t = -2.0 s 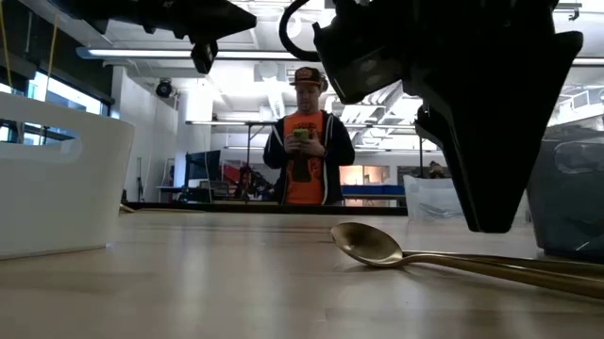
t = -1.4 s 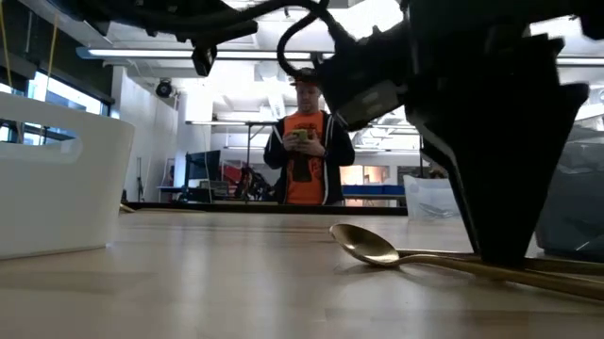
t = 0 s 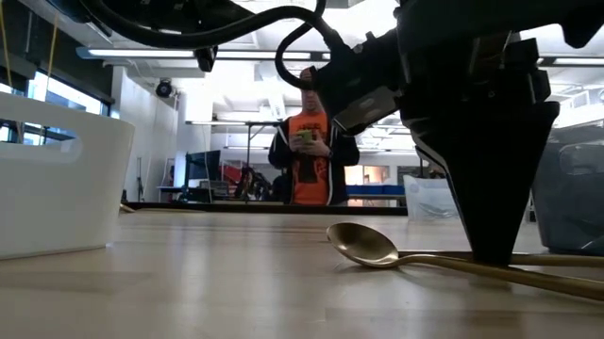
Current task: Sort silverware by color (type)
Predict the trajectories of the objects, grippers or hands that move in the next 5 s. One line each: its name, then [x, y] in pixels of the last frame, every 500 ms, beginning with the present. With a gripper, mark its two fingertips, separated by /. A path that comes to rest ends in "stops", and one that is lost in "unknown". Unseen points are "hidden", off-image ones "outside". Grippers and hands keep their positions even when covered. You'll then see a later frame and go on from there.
gold spoon: [547, 260] [528, 229] [502, 104] [438, 49] [454, 51] [396, 52] [365, 46] [348, 38] [330, 30] stops
robot's left gripper: [260, 23]/[260, 23] [260, 22]/[260, 22] [259, 17]/[259, 17] outside outside [242, 13]/[242, 13] [258, 7]/[258, 7] [258, 1]/[258, 1] stops
robot's right gripper: [489, 293]/[489, 293] [458, 237]/[458, 237] [437, 110]/[437, 110] [360, 47]/[360, 47] [409, 57]/[409, 58] [368, 23]/[368, 23] [324, 7]/[324, 7] [318, 2]/[318, 2] stops

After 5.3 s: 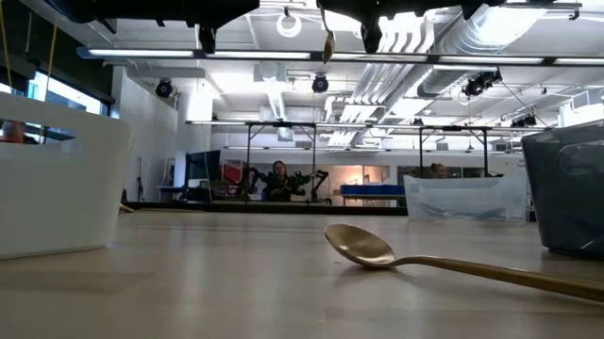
gold spoon: [327, 28] [327, 28] [327, 28] [327, 28] [326, 34] [302, 48] [273, 62] [257, 46] [255, 40] hidden hidden
robot's left gripper: [259, 3]/[259, 3] [280, 14]/[281, 2] [310, 1]/outside outside outside [322, 3]/[322, 2] [287, 21]/[287, 21] outside outside outside outside
robot's right gripper: [318, 1]/[318, 1] [318, 1]/[318, 1] [318, 1]/[318, 1] [318, 1]/[318, 1] [318, 2]/[318, 2] [321, 11]/[322, 19] [360, 20]/[362, 36] outside/[349, 10] outside stops

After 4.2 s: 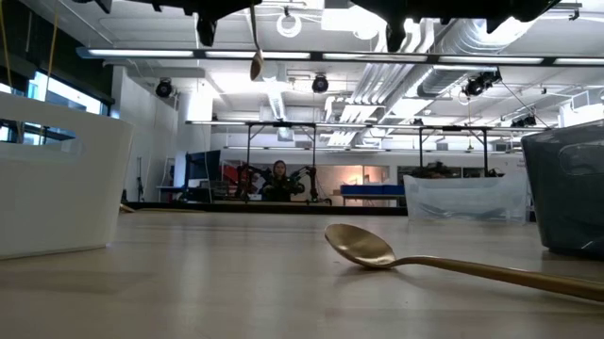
robot's left gripper: outside outside outside outside [17, 137]/[15, 136] [41, 166]/[39, 166] [56, 176]/[44, 174] [50, 175]/[8, 165] [134, 36]/[116, 13] outside outside
robot's right gripper: outside outside [350, 2]/[350, 2] [351, 16]/[351, 16] [351, 21]/[351, 21] [352, 24]/[352, 24] [352, 24]/[352, 24] [352, 24]/[352, 24] [352, 27]/[352, 27] [350, 6]/[350, 6] outside

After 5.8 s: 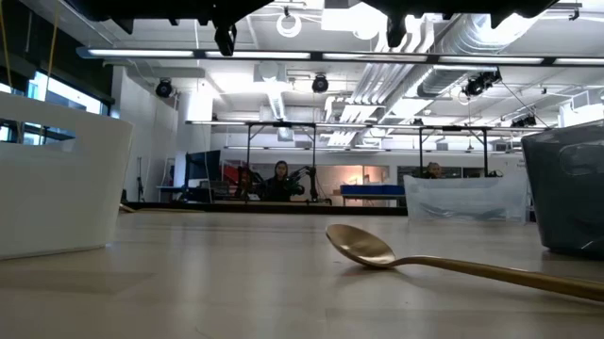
gold spoon: [153, 210] [153, 210] [153, 210] [153, 210] [153, 210] [153, 210] [153, 210] [152, 210] [150, 209] [161, 200] [220, 164]
robot's left gripper: outside outside outside [268, 45]/[269, 43] [198, 143]/[204, 142] [169, 190]/[176, 190] [156, 200]/[164, 202] [152, 208]/[158, 210] [155, 208]/[155, 209] [154, 201]/[154, 201] [239, 153]/[239, 153]
robot's right gripper: outside outside outside outside [348, 7]/[348, 7] [349, 16]/[349, 16] [349, 16]/[349, 17] [349, 18]/[349, 18] [350, 23]/[350, 23] stops

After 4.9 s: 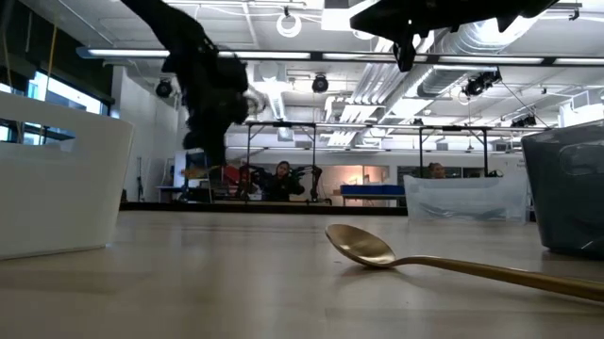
gold spoon: [210, 169] [258, 125] [295, 13] [290, 8] [284, 3] [284, 3] [284, 3] [248, 4] [185, 16] [112, 73] [38, 129]
robot's left gripper: [218, 165]/[218, 165] [263, 140]/[263, 140] [294, 10]/[294, 10] outside outside outside outside outside outside outside outside
robot's right gripper: [350, 24]/[350, 24] [350, 21]/[350, 21] outside outside outside outside outside outside outside [348, 3]/[348, 3] [349, 12]/[349, 12]

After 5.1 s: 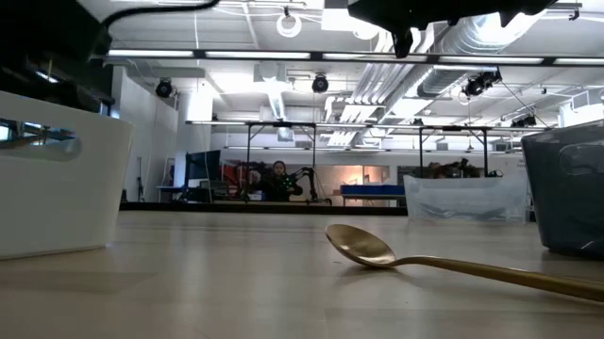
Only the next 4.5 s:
robot's left gripper: outside outside outside outside [24, 100]/outside outside outside outside outside outside
robot's right gripper: [349, 12]/[349, 12] [349, 12]/[349, 12] [349, 12]/[349, 12] [349, 13]/[349, 13] [349, 13]/[349, 13] [349, 9]/[349, 9] outside stops

